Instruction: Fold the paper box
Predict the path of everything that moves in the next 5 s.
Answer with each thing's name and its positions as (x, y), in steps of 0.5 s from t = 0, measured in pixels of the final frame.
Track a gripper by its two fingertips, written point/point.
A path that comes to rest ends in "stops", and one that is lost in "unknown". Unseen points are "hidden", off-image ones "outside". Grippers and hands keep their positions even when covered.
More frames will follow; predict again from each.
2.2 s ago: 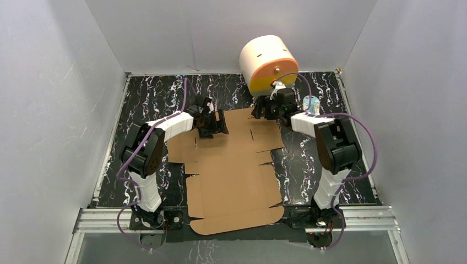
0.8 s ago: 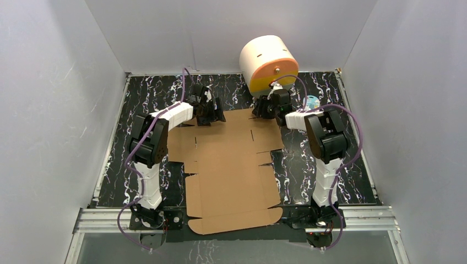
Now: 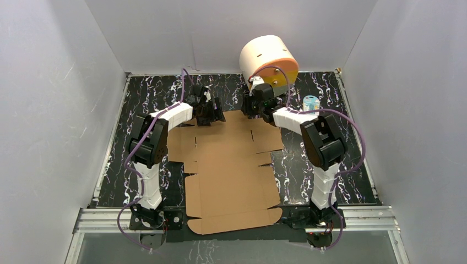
robot's left gripper: (211, 125)/(225, 121) (212, 125)/(225, 121) (209, 131)/(223, 127) (213, 145)/(227, 141) (213, 148)/(227, 143) (213, 148)/(227, 143) (214, 147)/(228, 143) (215, 146)/(229, 141) (216, 145)/(229, 140) (216, 145)/(229, 139) (214, 142)/(227, 137)
robot's right gripper: (241, 109)/(247, 108) (238, 112)/(246, 110) (252, 113)/(264, 110) (274, 132)/(287, 133) (274, 135)/(284, 138) (272, 136)/(278, 137) (267, 134)/(269, 134) (264, 133)/(265, 132) (252, 132)/(256, 129) (242, 135)/(248, 131) (244, 131)/(254, 126)

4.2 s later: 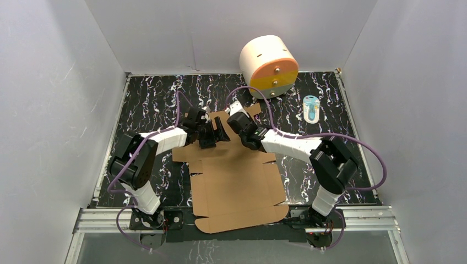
robot's left gripper: (216, 145)/(229, 140) (216, 145)/(228, 139) (215, 140)/(228, 136) (219, 151)/(233, 148) (218, 156)/(233, 153) (218, 157)/(233, 153) (219, 156)/(234, 153) (219, 156)/(234, 153) (216, 155)/(232, 152) (190, 131)/(206, 125) (174, 119)/(186, 111)
robot's right gripper: (247, 132)/(253, 129) (239, 135)/(247, 130) (256, 137)/(268, 133) (268, 154)/(279, 153) (269, 154)/(279, 155) (269, 155)/(274, 156) (263, 152)/(267, 152) (254, 155)/(260, 154) (256, 153)/(265, 151) (256, 149)/(269, 145) (252, 143)/(268, 138)

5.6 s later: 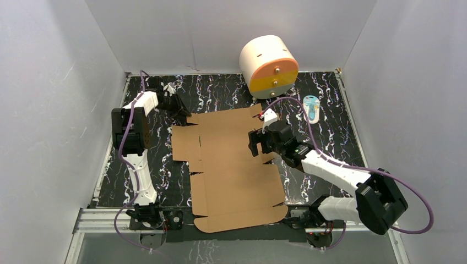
brown cardboard box: (231, 168) (236, 167) (240, 167) (243, 166) (241, 167) (239, 165) (240, 158) stops
robot's left gripper: (189, 117)/(191, 115) (196, 118)/(196, 117) (202, 107)/(203, 106) (206, 106)/(207, 106) (207, 106)/(208, 106) (204, 107)/(209, 108) (181, 100)/(194, 99) (160, 108)/(173, 104) (166, 117)/(178, 113) (172, 121)/(184, 117) (192, 119)/(199, 118)
robot's right gripper: (249, 145)/(266, 138) (239, 129)/(255, 118) (238, 115)/(249, 100) (240, 113)/(244, 99) (241, 111)/(241, 110) (242, 108)/(242, 108) (240, 102)/(240, 102) (234, 99)/(234, 99) (236, 113)/(236, 113) (239, 117)/(239, 117) (239, 117)/(239, 117)

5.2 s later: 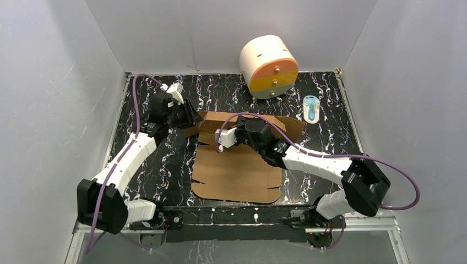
robot's left gripper: (198, 120)/(203, 118) (205, 125)/(209, 124) (203, 131)/(208, 130) (195, 136)/(202, 133) (196, 137)/(205, 133) (205, 134)/(212, 132) (212, 137)/(220, 136) (209, 137)/(219, 136) (189, 137)/(202, 134) (192, 149)/(199, 147) (197, 151)/(199, 150)

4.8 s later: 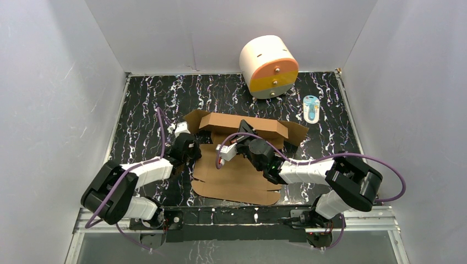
robot's left gripper: (196, 151)/(199, 150) (197, 150)/(199, 149) (197, 150)/(199, 150) (183, 136)/(191, 133) (181, 125)/(192, 122) (188, 123)/(190, 123) (191, 131)/(192, 130) (198, 134)/(199, 134) (207, 141)/(209, 141) (210, 149)/(213, 149) (208, 149)/(215, 149)

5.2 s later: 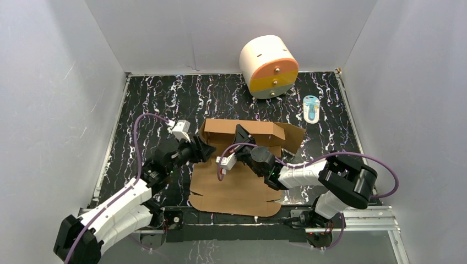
robot's left gripper: (206, 147)/(215, 148) (191, 135)/(201, 135) (180, 144)/(193, 141) (189, 143)/(202, 143) (199, 138)/(211, 141) (200, 136)/(212, 140) (200, 135)/(213, 140) (201, 134)/(212, 137) (204, 131)/(211, 133) (201, 129)/(208, 130) (199, 128)/(205, 127)

